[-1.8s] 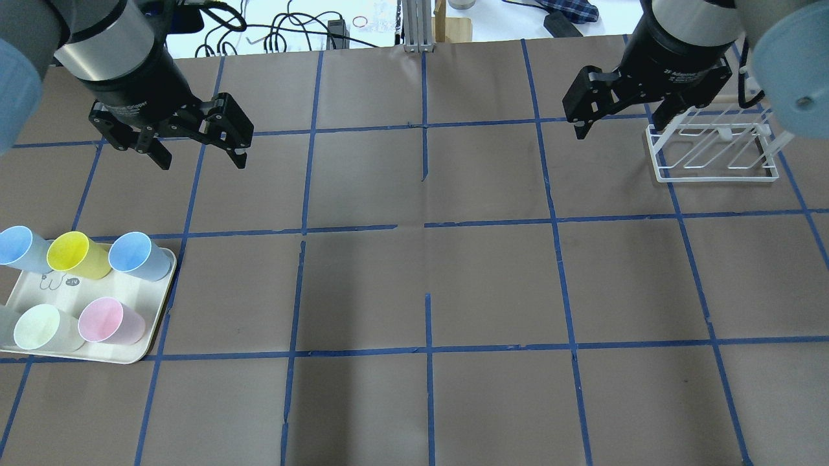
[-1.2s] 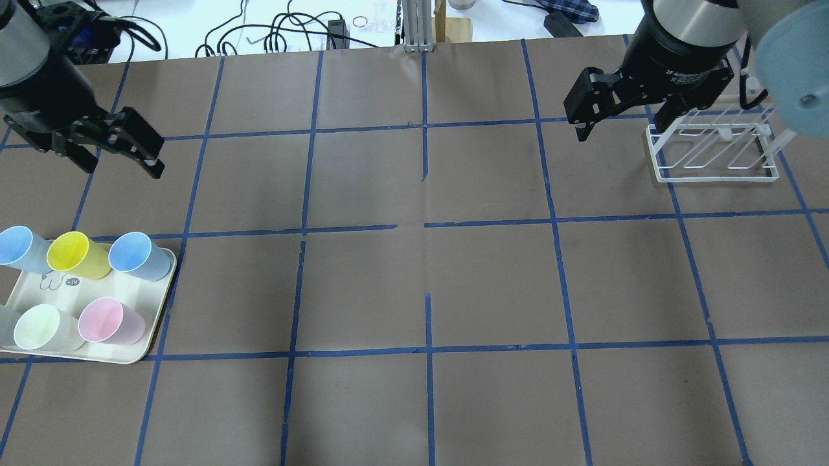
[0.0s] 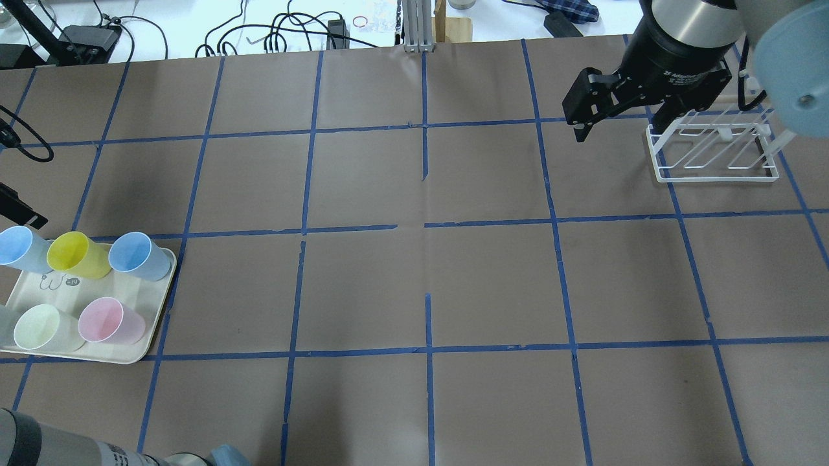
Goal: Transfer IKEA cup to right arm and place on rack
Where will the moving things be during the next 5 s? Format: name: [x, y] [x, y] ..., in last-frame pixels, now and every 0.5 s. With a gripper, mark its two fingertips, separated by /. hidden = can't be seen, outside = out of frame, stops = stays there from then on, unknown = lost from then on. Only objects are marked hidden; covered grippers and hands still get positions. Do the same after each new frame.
yellow plastic cup: [79, 255] [79, 255] [79, 255] [79, 255] [79, 255] [79, 254] [65, 237] [66, 218] [190, 186] [315, 153] [434, 120]
robot's left gripper: [8, 198]/[37, 223] [17, 213]/[43, 237] [25, 220]/[54, 240] [35, 227]/[62, 246] [41, 233]/[65, 250] [50, 241]/[64, 250] [54, 244]/[55, 244] [33, 211]/[33, 212] [96, 178]/[96, 178] [272, 150]/[273, 150] [411, 129]/[411, 128]
robot's right gripper: [580, 136]/[652, 129] [581, 136]/[653, 129] [580, 136]/[652, 129] [580, 136]/[652, 129] [581, 136]/[653, 129] [582, 135]/[654, 129] [583, 134]/[655, 128] [612, 135]/[683, 128] [686, 144]/[753, 136] [731, 156]/[783, 160] [783, 174]/[807, 193]

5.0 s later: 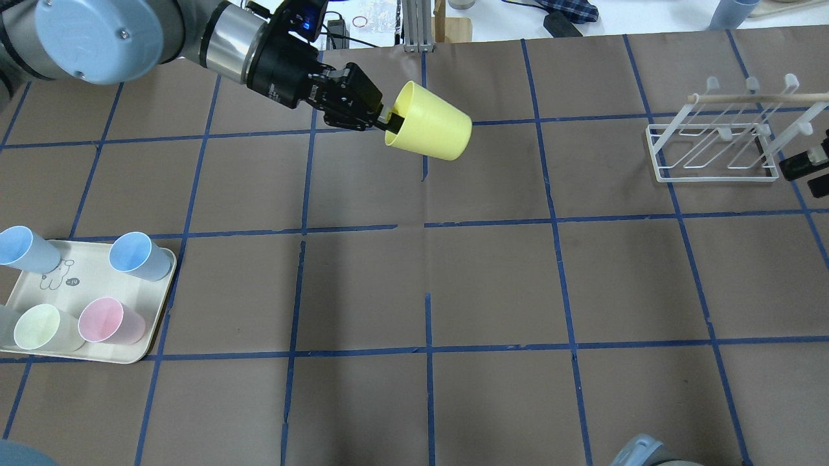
yellow plastic cup: [430, 123] [494, 93] [599, 98] [622, 128] [633, 135] [633, 129] stops
robot's left gripper: [404, 132]/[405, 131] [503, 98]/[504, 97] [573, 119]/[574, 118] [597, 149]/[597, 148] [607, 156]/[608, 155] [608, 148]/[609, 147] stops
robot's right gripper: [783, 173]/[809, 190] [755, 159]/[760, 198] [746, 136]/[738, 188] [744, 114]/[726, 173] [740, 108]/[718, 173] [710, 112]/[691, 178] [679, 99]/[661, 166] [674, 93]/[657, 160] [672, 89]/[655, 154] [661, 100]/[650, 146] [661, 99]/[650, 145]

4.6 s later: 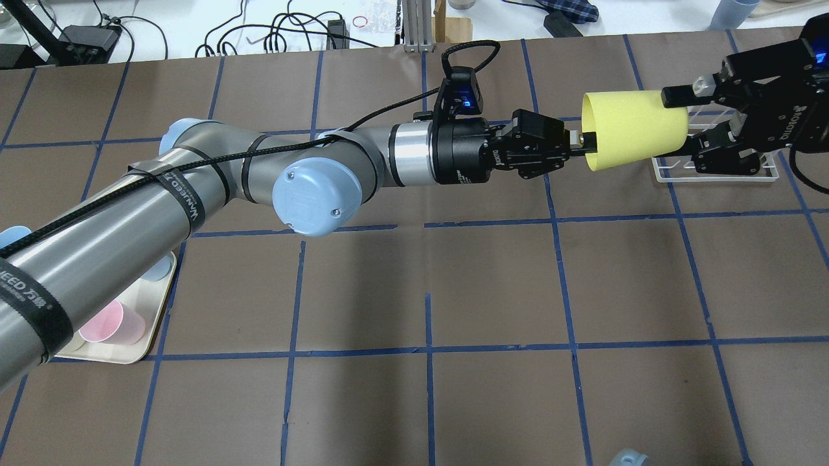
yellow plastic cup: [635, 128] [635, 128] [636, 125] [642, 114] [653, 117] [670, 142] [678, 158] [687, 154] [740, 120] [733, 125] [725, 131]
robot's left gripper: [610, 144]/[610, 144] [611, 145]/[611, 143] [605, 153]/[610, 133] [567, 137]/[570, 108] [470, 154]/[478, 118] [377, 186]/[396, 158] [286, 195]/[324, 177] [188, 197]/[246, 194] [205, 192]/[272, 187] [191, 180]/[258, 179] [145, 174]/[211, 174]
robot's right gripper: [661, 100]/[650, 146] [661, 99]/[650, 145] [662, 97]/[651, 143] [667, 84]/[659, 130] [672, 84]/[670, 127] [682, 120]/[695, 151] [681, 137]/[707, 156] [701, 130]/[737, 137] [732, 105]/[772, 106] [728, 107]/[766, 108] [716, 117]/[752, 119]

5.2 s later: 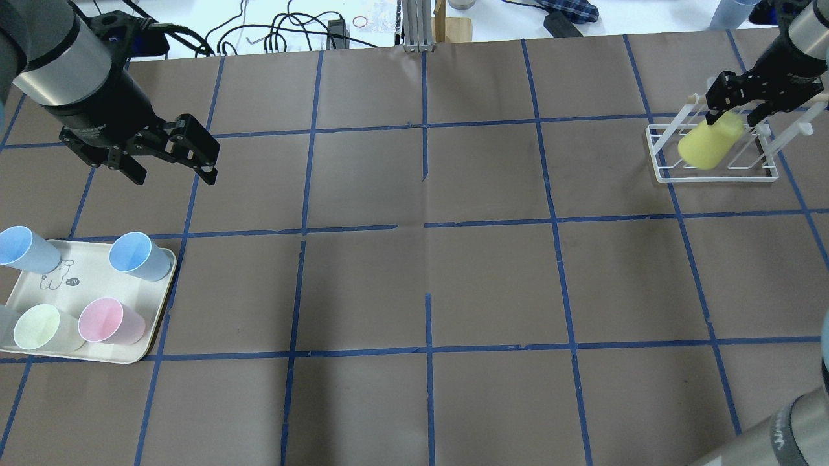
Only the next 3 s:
robot's left gripper: [143, 179]/[208, 179] [141, 184]/[207, 185] [138, 179]/[204, 179] [135, 177]/[201, 177] [136, 177]/[202, 178] [138, 179]/[203, 180] [177, 180]/[242, 187]
robot's right gripper: [710, 120]/[748, 122] [704, 105]/[758, 106] [668, 95]/[728, 93] [618, 112]/[689, 109] [598, 147]/[673, 145] [595, 143]/[668, 141] [597, 130]/[671, 126]

